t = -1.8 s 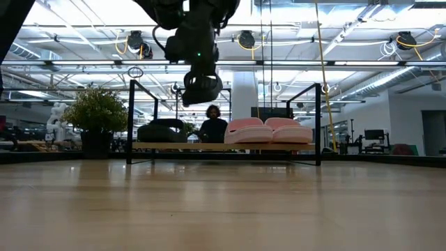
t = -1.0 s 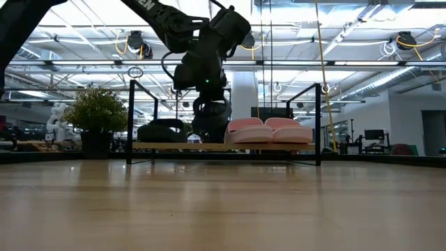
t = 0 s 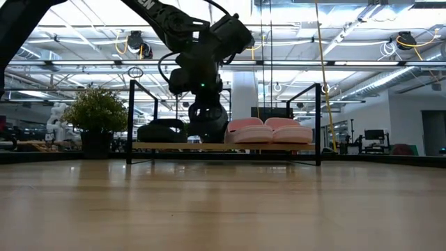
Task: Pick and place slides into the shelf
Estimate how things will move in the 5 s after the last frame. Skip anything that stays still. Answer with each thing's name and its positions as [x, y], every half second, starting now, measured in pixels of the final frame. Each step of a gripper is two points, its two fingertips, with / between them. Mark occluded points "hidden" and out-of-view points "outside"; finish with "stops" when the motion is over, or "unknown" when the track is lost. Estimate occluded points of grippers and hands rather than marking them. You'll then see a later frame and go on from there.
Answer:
black slide sandal: [208, 125] [205, 120] [202, 116] [199, 111] [200, 116] [201, 121] [199, 122] [200, 126] [203, 129] stops
robot's left gripper: [214, 101]/[214, 101] [211, 104]/[211, 104] [211, 97]/[211, 97] [212, 101]/[212, 101] [215, 108]/[215, 108] [212, 109]/[212, 109] [211, 111]/[211, 111] [212, 111]/[212, 111] [215, 118]/[215, 117] stops

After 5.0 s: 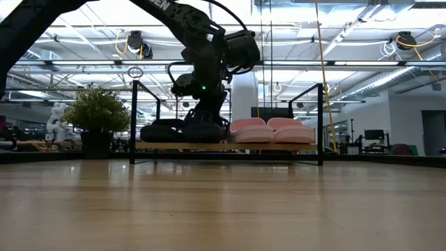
robot's left gripper: [214, 120]/[216, 115] [213, 120]/[215, 115] [212, 120]/[215, 115] [213, 120]/[216, 115] [213, 120]/[216, 116] [214, 123]/[218, 118] [216, 122]/[219, 118] [218, 122]/[222, 117] [217, 106]/[221, 101] [209, 51]/[214, 46] outside

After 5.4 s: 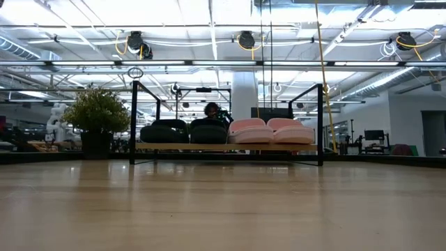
robot's left gripper: outside outside [97, 1]/outside [128, 23]/[133, 15] [153, 34]/[155, 27] [147, 48]/[149, 41] [148, 78]/[150, 72] [141, 74]/[142, 68] [142, 82]/[143, 75] [142, 81]/[143, 74] [143, 74]/[144, 67]
robot's right gripper: outside outside outside outside [369, 3]/[375, 7] [362, 18]/[366, 23] [363, 37]/[367, 41] [364, 41]/[367, 47] [367, 40]/[367, 48] [364, 26]/[365, 32] [362, 23]/[358, 31]

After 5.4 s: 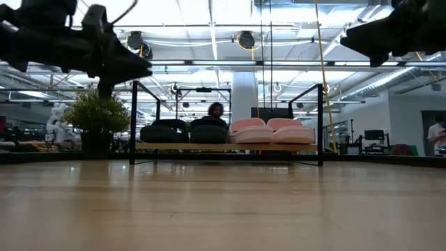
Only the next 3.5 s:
robot's left gripper: [152, 69]/[152, 62] [147, 92]/[148, 86] [135, 74]/[133, 68] [112, 55]/[109, 48] [106, 64]/[104, 58] [103, 61]/[99, 54] stops
robot's right gripper: [347, 33]/[342, 41] [336, 34]/[333, 41] [334, 27]/[332, 35] [333, 41]/[331, 47] [330, 57]/[328, 63] [335, 51]/[330, 60] stops

